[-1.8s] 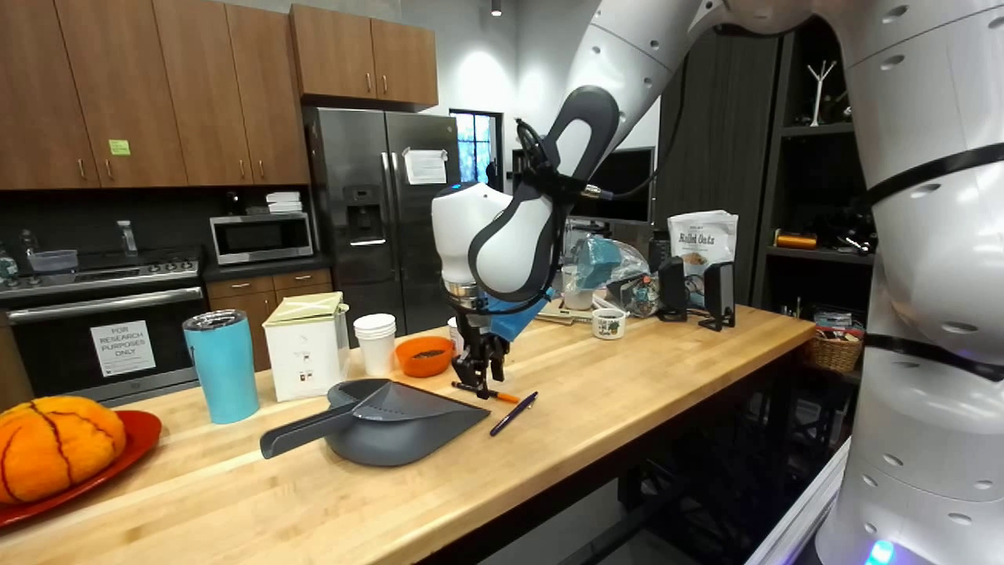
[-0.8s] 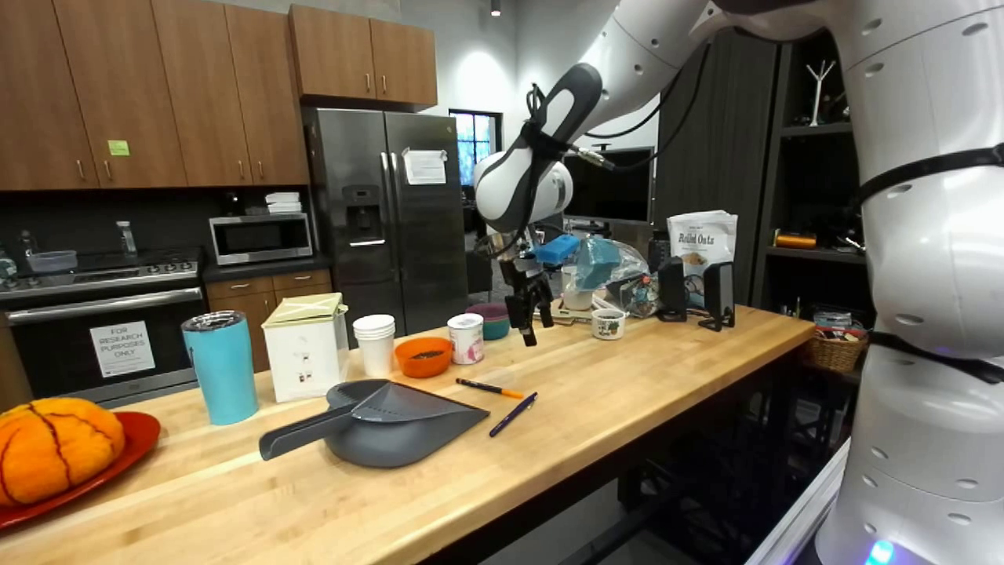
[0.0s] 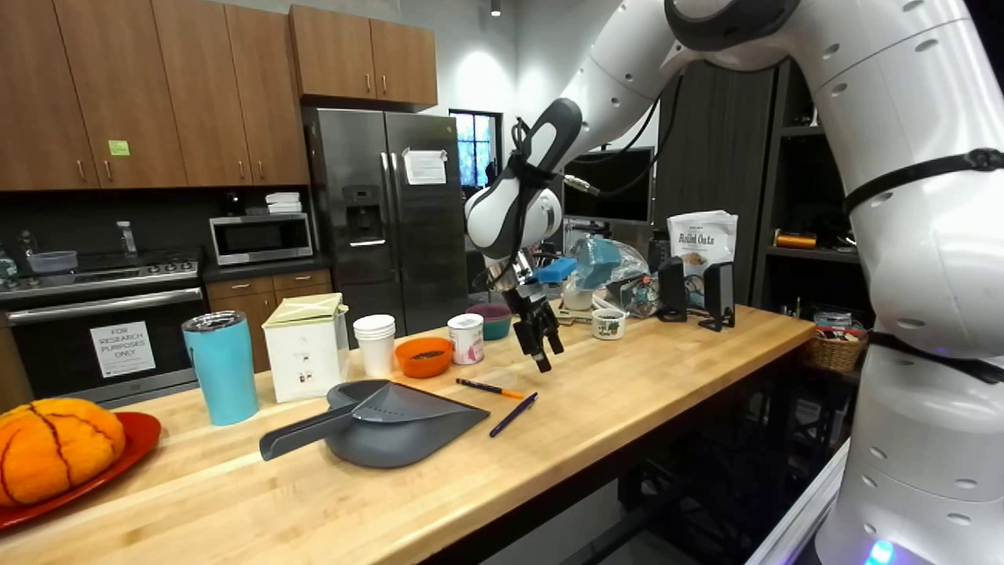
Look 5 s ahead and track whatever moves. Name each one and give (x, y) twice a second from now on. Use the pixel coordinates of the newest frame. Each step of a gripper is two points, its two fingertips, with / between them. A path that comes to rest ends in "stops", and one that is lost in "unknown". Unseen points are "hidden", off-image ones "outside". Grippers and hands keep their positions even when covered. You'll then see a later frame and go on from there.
orange and black pen: (489, 389) (489, 389) (489, 389) (489, 389) (489, 389) (489, 389) (490, 387) (491, 385) (491, 383) (481, 381) (463, 381)
gripper: (560, 354)/(548, 371) (553, 355)/(540, 372) (534, 361)/(522, 380) (526, 367)/(515, 388) (533, 371)/(521, 392) (534, 372)/(520, 393) (528, 374)/(511, 395) (521, 386)/(514, 394) (517, 390)/(514, 394) (508, 385)/(506, 389) (492, 384)/(490, 389)

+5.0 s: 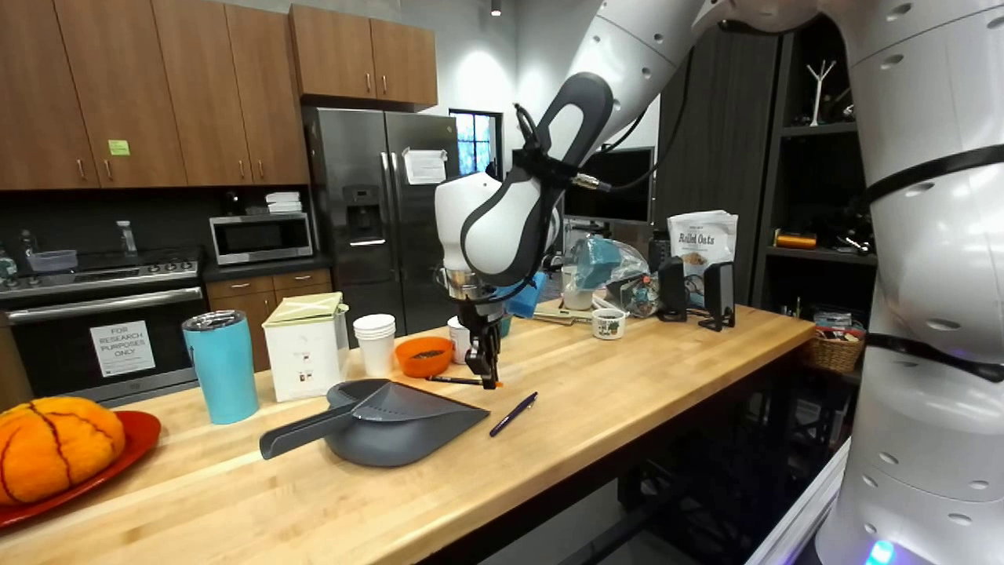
orange and black pen: (463, 381) (453, 394) (444, 397) (430, 404) (417, 410) (408, 414) hidden hidden hidden hidden hidden
gripper: (492, 384)/(490, 389) (484, 394)/(484, 398) (475, 393)/(475, 397) (447, 398)/(448, 403) (439, 400)/(440, 414) (443, 386)/(445, 414) (451, 353)/(449, 382) (513, 325)/(512, 349) (553, 336)/(563, 355) (548, 351)/(574, 367) (526, 355)/(547, 376)

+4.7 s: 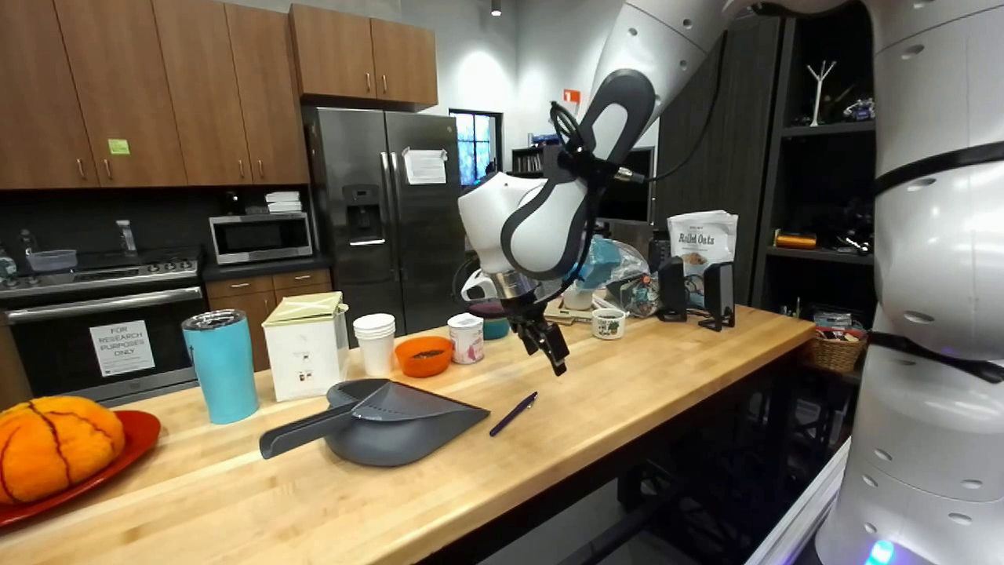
dark blue pen: (513, 414) (513, 414) (513, 414) (513, 414) (513, 414) (513, 414) (513, 414) (512, 413) (505, 408) (499, 403) (478, 382)
gripper: (533, 355)/(559, 374) (526, 354)/(547, 375) (502, 357)/(533, 377) (510, 379)/(546, 397) (517, 386)/(558, 401) (514, 392)/(557, 406) (509, 399)/(553, 412) (519, 409)/(542, 416) (522, 412)/(529, 414) (504, 399)/(511, 401) (483, 376)/(490, 379)

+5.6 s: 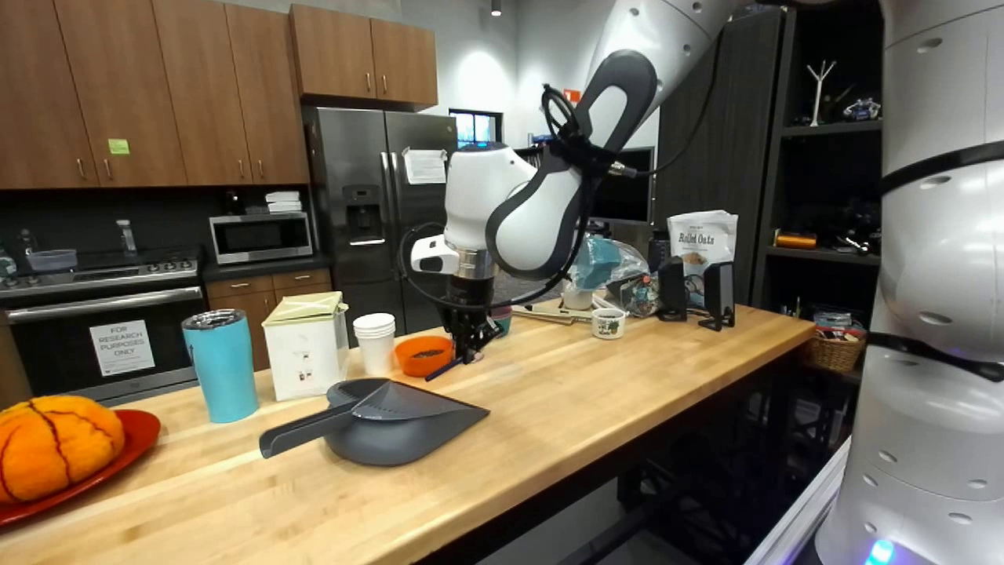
dark blue pen: (450, 364) (435, 372) (418, 392) (412, 409) stops
gripper: (461, 359)/(467, 363) (448, 362)/(453, 367) (433, 384)/(437, 389) (424, 402)/(428, 407) (410, 405)/(419, 416) (401, 390)/(424, 416) (404, 370)/(432, 399) (408, 360)/(440, 386) (412, 384)/(452, 406) stops

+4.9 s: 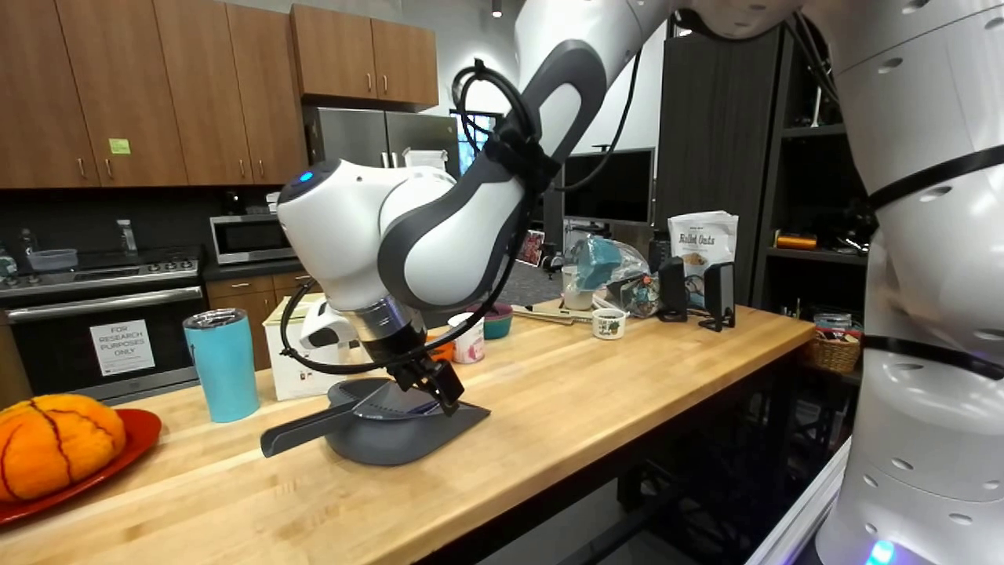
gripper: (410, 388)/(451, 410) (410, 388)/(451, 410) (405, 397)/(446, 421) (347, 364)/(395, 397) (325, 333)/(362, 375) (268, 326)/(295, 376) (248, 363)/(276, 412) (236, 391)/(273, 437) (240, 395)/(276, 442) (240, 395)/(276, 441) (254, 376)/(288, 419)

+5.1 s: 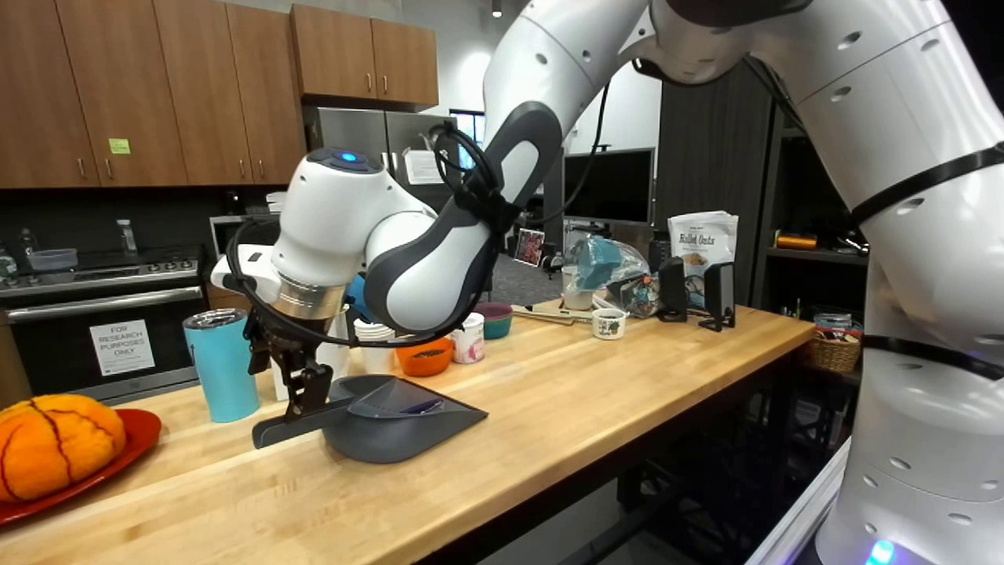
gray dustpan: (378, 419) (378, 419) (378, 419) (378, 419) (378, 419) (378, 419) (374, 418) (366, 420) (359, 422) (354, 420) (348, 419)
gripper: (258, 373)/(291, 416) (257, 372)/(288, 417) (238, 368)/(270, 416) (255, 378)/(287, 424) (272, 392)/(304, 436) (276, 413)/(306, 454) (279, 433)/(292, 450) (277, 433)/(290, 451) (259, 444)/(274, 461) stops

